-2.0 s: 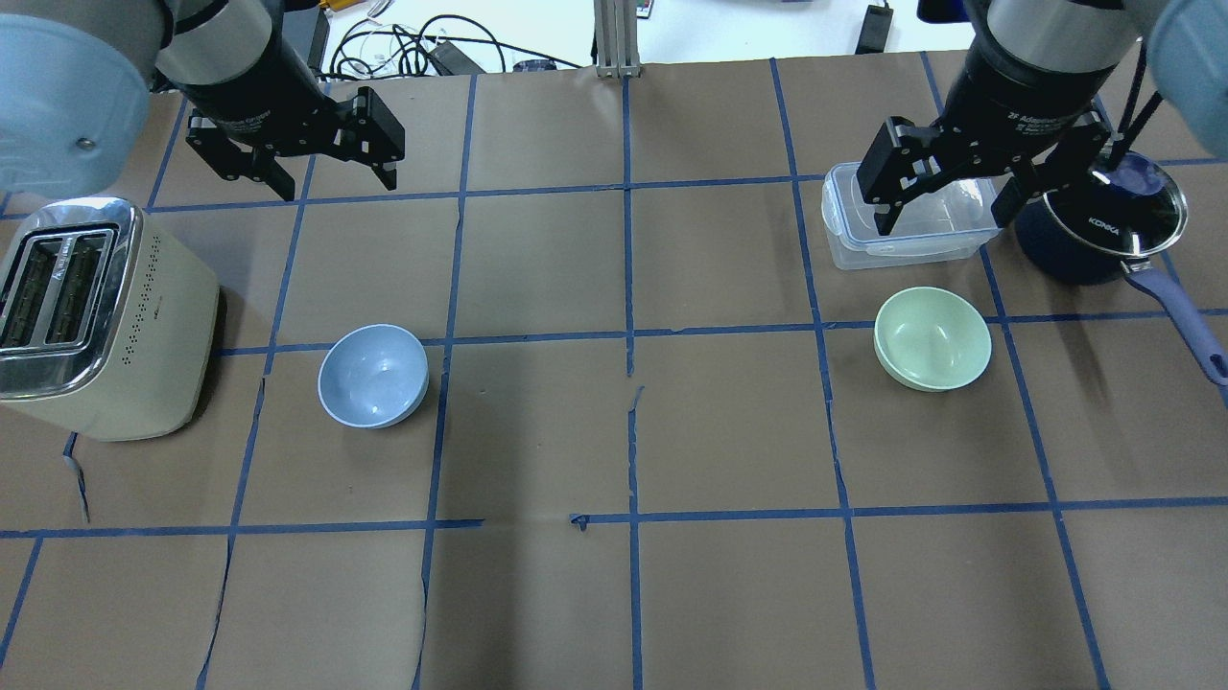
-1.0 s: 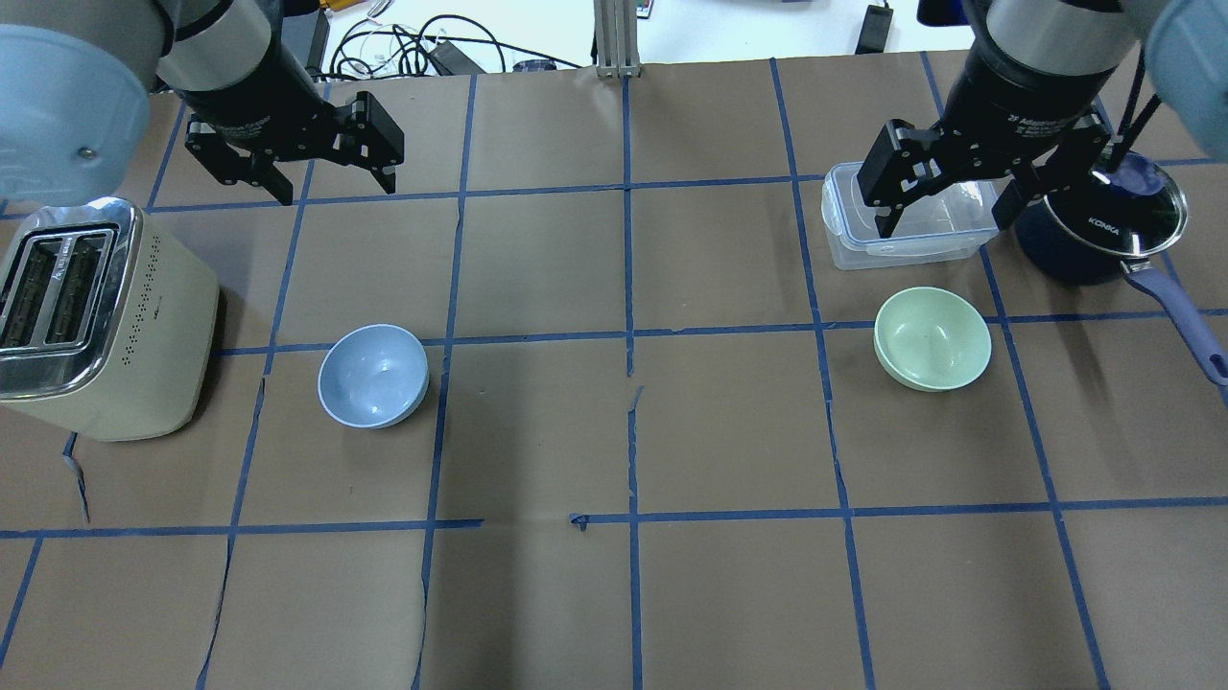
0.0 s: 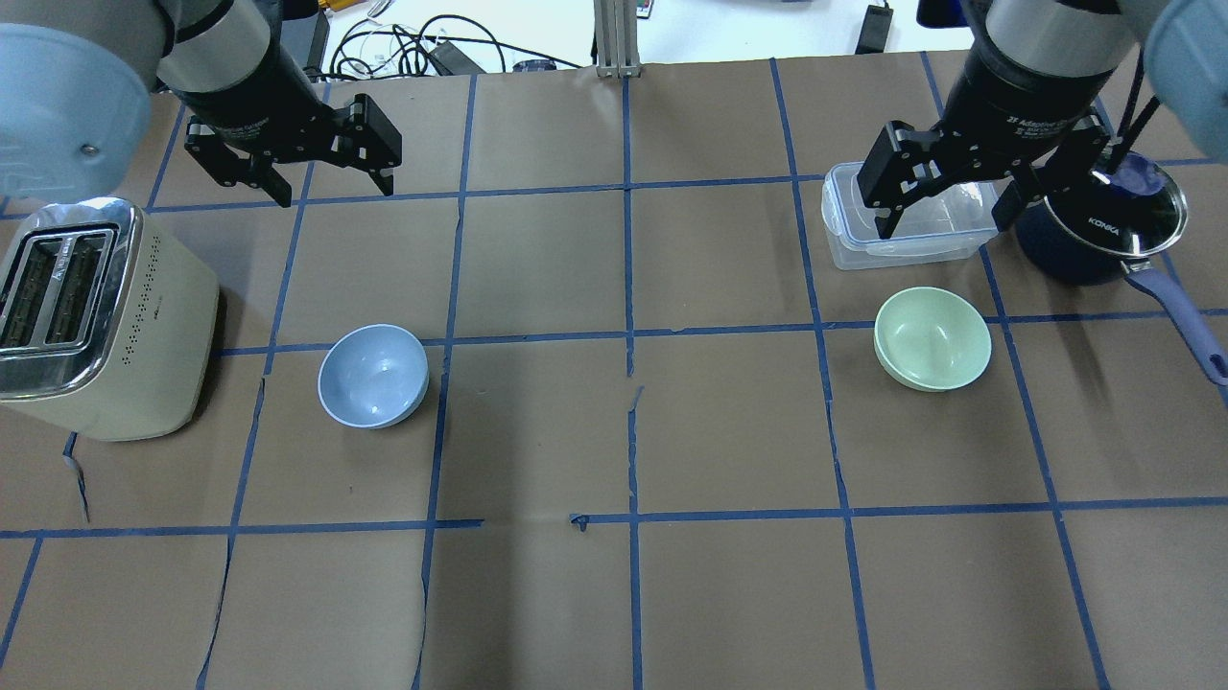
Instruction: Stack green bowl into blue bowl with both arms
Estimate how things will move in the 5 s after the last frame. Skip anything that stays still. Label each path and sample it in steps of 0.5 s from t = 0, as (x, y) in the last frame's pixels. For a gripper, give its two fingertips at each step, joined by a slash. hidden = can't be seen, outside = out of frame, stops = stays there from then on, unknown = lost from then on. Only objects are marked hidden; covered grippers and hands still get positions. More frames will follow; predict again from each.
blue bowl: (372, 376) (372, 376) (372, 376) (372, 376) (372, 376) (432, 342) (506, 308) (624, 295) (639, 321) stops
green bowl: (933, 339) (933, 339) (933, 339) (933, 339) (933, 339) (933, 339) (933, 339) (933, 339) (923, 325) (927, 304) (929, 255)
robot's left gripper: (288, 201)/(383, 191) (263, 225)/(351, 223) (276, 337)/(347, 333) (299, 372)/(363, 371) (322, 388)/(357, 388) (369, 376)/(373, 376) (465, 318)/(469, 317) (574, 314)/(578, 313) (593, 339)/(596, 338) (568, 329)/(605, 319) (453, 256)/(529, 249)
robot's right gripper: (884, 231)/(992, 224) (884, 231)/(991, 225) (888, 231)/(994, 225) (973, 215)/(1077, 221) (991, 256)/(1080, 267) (956, 297)/(1032, 303) (939, 316)/(1010, 322) (935, 332)/(995, 338) (960, 339)/(969, 340) (973, 316)/(978, 316) (979, 267)/(983, 267)

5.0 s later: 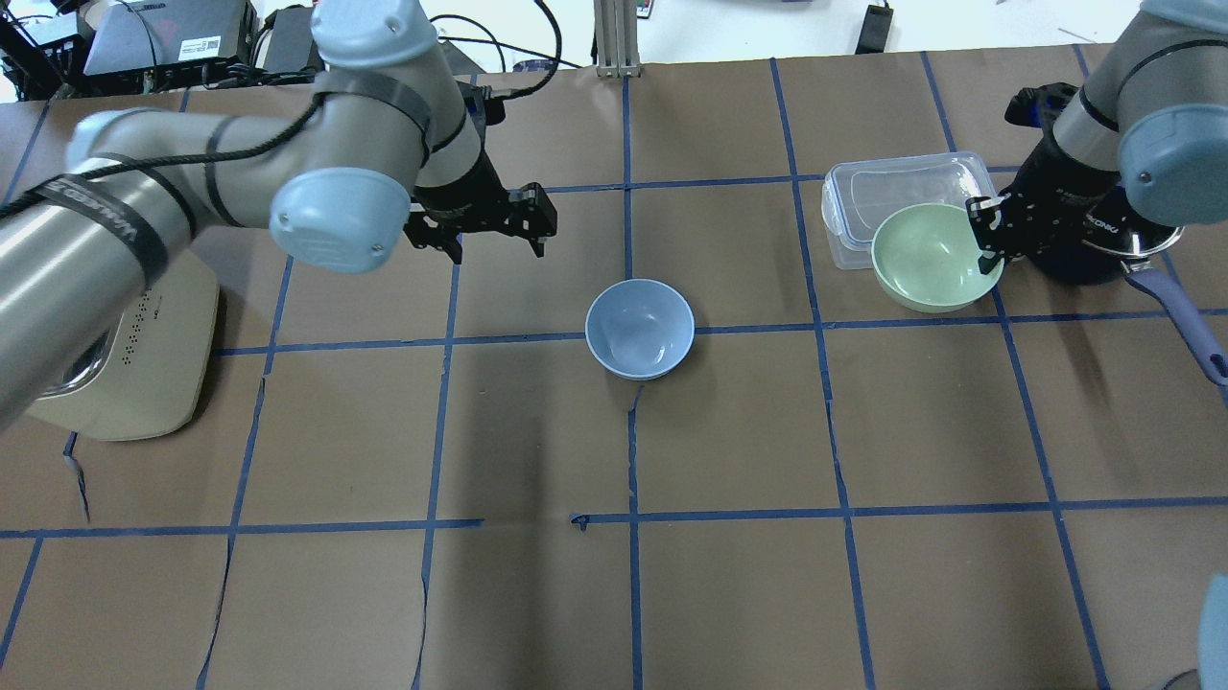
green bowl: (936, 257) (833, 229) (715, 240) (660, 281) (650, 299) (641, 307) (636, 312) stops
robot's left gripper: (464, 260)/(539, 252) (311, 231)/(400, 229) (266, 225)/(362, 223) (266, 233)/(363, 227) stops
robot's right gripper: (982, 270)/(986, 271) (889, 241)/(893, 241) (759, 254)/(763, 255) (709, 299)/(713, 299) (706, 313)/(710, 314) (691, 320)/(695, 320) (678, 317)/(698, 319) (695, 272)/(768, 280) (805, 221)/(893, 232) (843, 198)/(948, 209) (836, 232)/(942, 237)

